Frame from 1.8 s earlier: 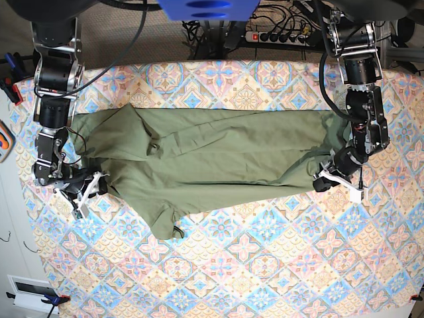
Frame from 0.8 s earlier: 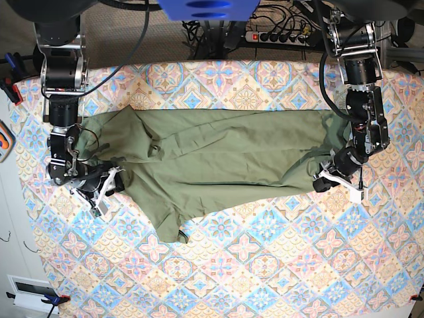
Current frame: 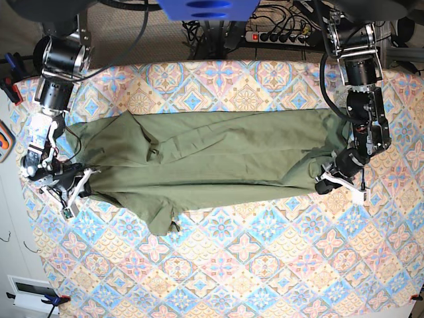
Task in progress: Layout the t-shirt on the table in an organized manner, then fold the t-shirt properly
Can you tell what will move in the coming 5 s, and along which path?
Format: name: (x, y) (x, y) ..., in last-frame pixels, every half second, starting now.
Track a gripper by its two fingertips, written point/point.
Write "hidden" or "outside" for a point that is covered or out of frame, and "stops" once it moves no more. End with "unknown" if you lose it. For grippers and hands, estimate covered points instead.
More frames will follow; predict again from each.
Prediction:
olive green t-shirt: (199, 158) (200, 157) (198, 154) (190, 148) (183, 142) (190, 142) (191, 142) (196, 142) stops
robot's left gripper: (315, 186)/(315, 187) (321, 196)/(320, 196) (318, 183)/(318, 184) (324, 159)/(323, 160) (315, 143)/(314, 143) (338, 163)/(336, 163) (337, 163)/(335, 163) (339, 157)/(328, 160) (365, 149)/(349, 156) (353, 125)/(339, 134) (329, 137)/(322, 141)
robot's right gripper: (87, 186)/(87, 186) (83, 180)/(83, 181) (74, 172)/(73, 172) (77, 151)/(76, 152) (72, 146)/(65, 148) (54, 165)/(45, 167) (102, 153)/(95, 157) (108, 133)/(103, 135) stops

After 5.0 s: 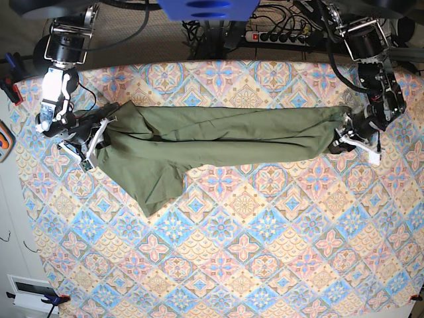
olive green t-shirt: (197, 141) (205, 140) (208, 139) (193, 138) (186, 138) stops
robot's left gripper: (329, 137)/(322, 141) (346, 140)/(344, 142) (350, 143)/(349, 145) (290, 153)/(288, 153) (247, 147)/(245, 147) (253, 152)/(241, 151) (265, 135)/(253, 132) (261, 141)/(249, 139) (264, 146)/(252, 145) (265, 142)/(253, 140) (265, 142)/(253, 141)
robot's right gripper: (108, 132)/(104, 134) (109, 132)/(105, 134) (126, 128)/(122, 131) (126, 128)/(122, 131) (125, 128)/(121, 131) (125, 128)/(121, 131) (127, 129)/(123, 132) (125, 129)/(121, 132) (111, 155)/(99, 161) (135, 187)/(124, 193) (148, 174)/(138, 179)

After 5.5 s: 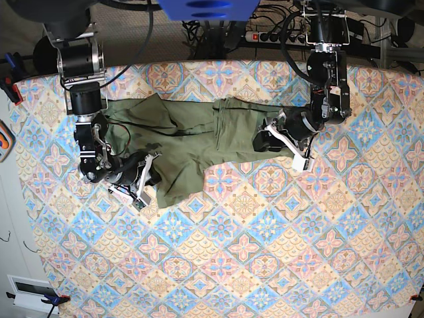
olive green t-shirt: (185, 136) (186, 135) (187, 133) (187, 133) (187, 133) (188, 134) (188, 133) (187, 131) (185, 125) stops
robot's left gripper: (265, 142)/(253, 141) (266, 143)/(254, 142) (266, 143)/(254, 142) (266, 142)/(254, 141) (266, 142)/(254, 141) (266, 143)/(254, 142) (266, 143)/(254, 142) (274, 145)/(262, 145) stops
robot's right gripper: (155, 171)/(154, 171) (130, 167)/(129, 168) (115, 127)/(115, 128) (127, 140)/(112, 152) (155, 149)/(144, 165) (153, 139)/(145, 151) (152, 156)/(151, 156) (141, 138)/(141, 138) (137, 114)/(136, 114) (139, 105)/(139, 106) (141, 101)/(135, 111)

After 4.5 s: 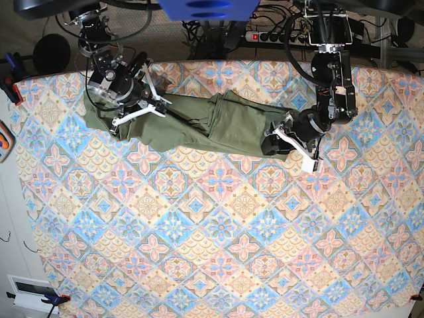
robot's right gripper: (139, 105)/(139, 106) (141, 101)/(135, 111) (125, 118)/(125, 119) (115, 112)/(114, 113) (115, 104)/(113, 107) (95, 112)/(86, 124) (95, 146)/(86, 154) (112, 148)/(112, 149) (99, 98)/(99, 98) (63, 98)/(63, 98) (76, 113)/(56, 116)

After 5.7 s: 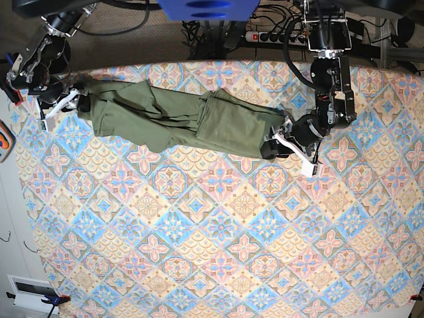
olive green t-shirt: (182, 121) (182, 121) (183, 128) (187, 135) (191, 140) (196, 144) (204, 145) (213, 144) (221, 144) (219, 143) (217, 143)
robot's left gripper: (272, 149)/(261, 149) (272, 150)/(260, 150) (272, 149)/(260, 149) (273, 153)/(262, 153) (280, 154)/(268, 154) (281, 153)/(269, 154) (280, 153)/(269, 154) (279, 147)/(268, 148) (275, 146)/(264, 148) (275, 146)/(263, 148) (276, 151)/(265, 152)
robot's right gripper: (92, 98)/(76, 98) (98, 94)/(83, 93) (99, 95)/(98, 95) (86, 140)/(84, 140) (88, 162)/(86, 163) (139, 156)/(137, 157) (185, 147)/(184, 148) (220, 137)/(218, 139) (246, 125)/(245, 127) (238, 137)/(230, 152) (210, 160)/(200, 174)

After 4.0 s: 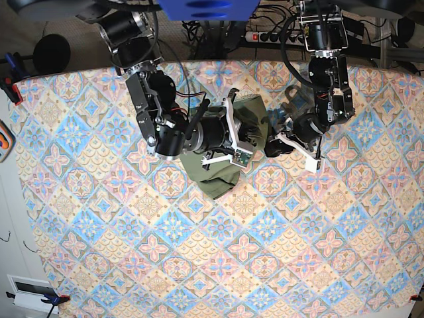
olive green t-shirt: (221, 144) (219, 143) (217, 143) (217, 142) (220, 140) (218, 143) (219, 144) (222, 143) (219, 151) (204, 167) (193, 177)
robot's left gripper: (275, 146)/(264, 148) (275, 146)/(263, 148) (276, 151)/(265, 152) (238, 138)/(238, 138) (257, 138)/(257, 138) (259, 143)/(259, 143) (242, 126)/(241, 126) (241, 112)/(240, 112) (246, 141)/(246, 141) (229, 168)/(229, 168) (209, 190)/(208, 190)
robot's right gripper: (246, 125)/(245, 127) (238, 137)/(230, 152) (210, 160)/(200, 174) (209, 173)/(208, 173) (203, 162)/(203, 163) (173, 179)/(173, 179) (180, 184)/(180, 184) (197, 168)/(197, 168) (170, 163)/(170, 164) (164, 150)/(164, 150) (167, 145)/(167, 146)

